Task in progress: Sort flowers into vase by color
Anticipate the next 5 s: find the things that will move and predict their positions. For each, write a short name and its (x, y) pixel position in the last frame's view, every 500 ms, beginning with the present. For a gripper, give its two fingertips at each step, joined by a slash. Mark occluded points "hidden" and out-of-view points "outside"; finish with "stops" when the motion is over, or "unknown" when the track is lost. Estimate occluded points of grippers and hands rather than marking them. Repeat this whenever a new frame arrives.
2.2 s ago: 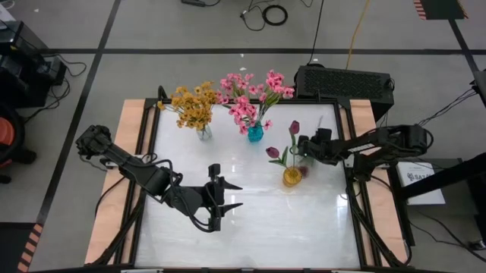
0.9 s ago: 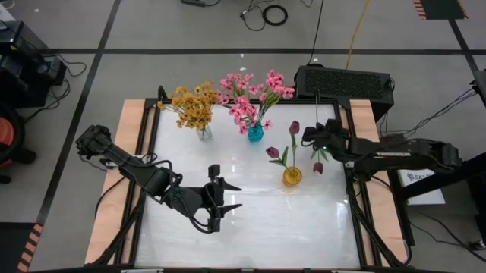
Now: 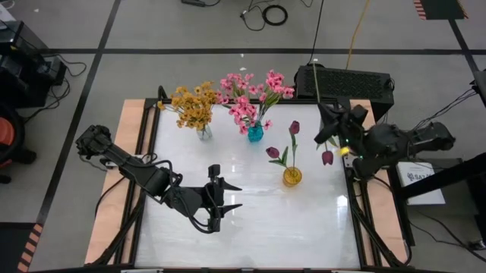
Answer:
dark purple tulip: (323, 124) (314, 143) (295, 165) (283, 185) (279, 185) (276, 184) (275, 183) (274, 179) (263, 175) (249, 171) (241, 170)
robot's left gripper: (242, 190)/(242, 204) (246, 188)/(246, 203) (262, 174)/(262, 191) (280, 174)/(279, 190) (280, 177)/(277, 193) (279, 179)/(278, 190) (281, 182)/(279, 191) (280, 182)/(280, 183) (256, 167)/(256, 167) (249, 158)/(249, 158) (245, 188)/(245, 188)
robot's right gripper: (319, 104)/(319, 104) (306, 127)/(306, 127) (289, 165)/(289, 164) (276, 182)/(276, 182) (272, 183)/(272, 183) (270, 183)/(270, 183) (270, 183)/(270, 183) (274, 179)/(275, 174) (284, 203)/(285, 184) (266, 186)/(268, 173) (259, 198)/(258, 186)

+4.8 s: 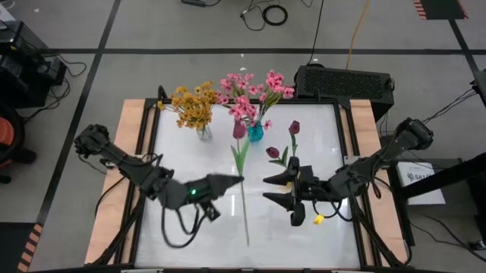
dark purple tulip: (241, 168) (242, 173) (244, 177) (245, 173) (251, 165) (270, 157) (272, 166) (276, 177) (280, 186) (280, 180) (301, 164)
robot's left gripper: (245, 176)/(244, 176) (247, 191)/(247, 190) (246, 189)/(246, 189) (247, 189)/(246, 189) (246, 191)/(244, 191) (241, 182)/(245, 199) (260, 183)/(261, 199) (258, 191)/(258, 192) (252, 190)/(252, 191) (250, 185)/(250, 188) (244, 184)/(245, 200)
robot's right gripper: (263, 193)/(263, 180) (248, 203)/(247, 192) (243, 204)/(242, 194) (243, 199)/(243, 198) (243, 194)/(243, 194) (259, 177)/(259, 177) (257, 180)/(257, 180) (259, 184)/(259, 184) (259, 191)/(259, 181) (260, 186)/(260, 185) (281, 174)/(282, 174)

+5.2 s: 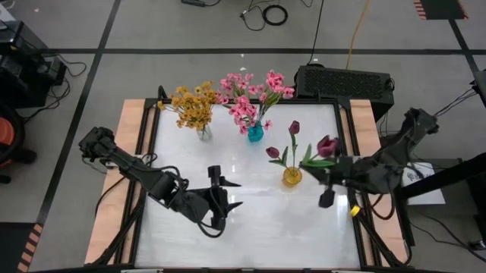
dark purple tulip: (316, 155) (318, 152) (319, 153) (318, 154) (319, 156) (319, 159) (319, 163) stops
robot's right gripper: (299, 165)/(299, 165) (309, 155)/(309, 155) (308, 157)/(308, 157) (307, 159)/(307, 159) (305, 162)/(306, 160) (301, 170)/(306, 163) (310, 182)/(312, 169) (309, 184)/(312, 169) (316, 182)/(319, 167) (317, 176)/(318, 167) (323, 177)/(323, 177)

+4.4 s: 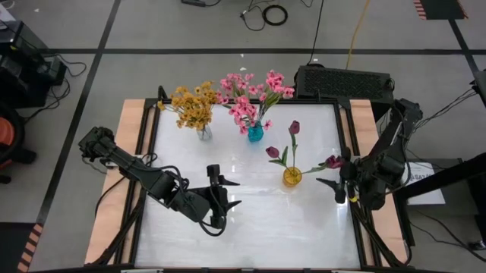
robot's right gripper: (317, 178)/(319, 165) (319, 173)/(319, 173) (336, 165)/(336, 165) (344, 136)/(344, 136) (342, 133)/(342, 133) (335, 133)/(335, 133) (325, 141)/(325, 141) (314, 157)/(314, 157) (308, 169)/(308, 169) (304, 167)/(304, 167) (302, 165)/(302, 165)

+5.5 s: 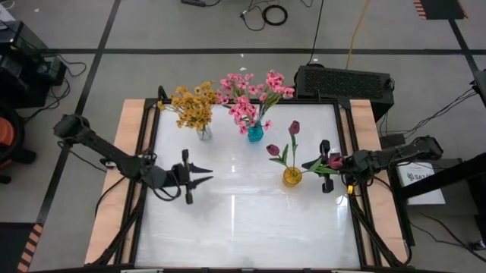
robot's left gripper: (213, 172)/(214, 178) (202, 168)/(202, 169) (198, 166)/(198, 166) (197, 165)/(197, 165) (193, 163)/(193, 164) (190, 164)/(190, 165) (188, 162)/(188, 162) stops

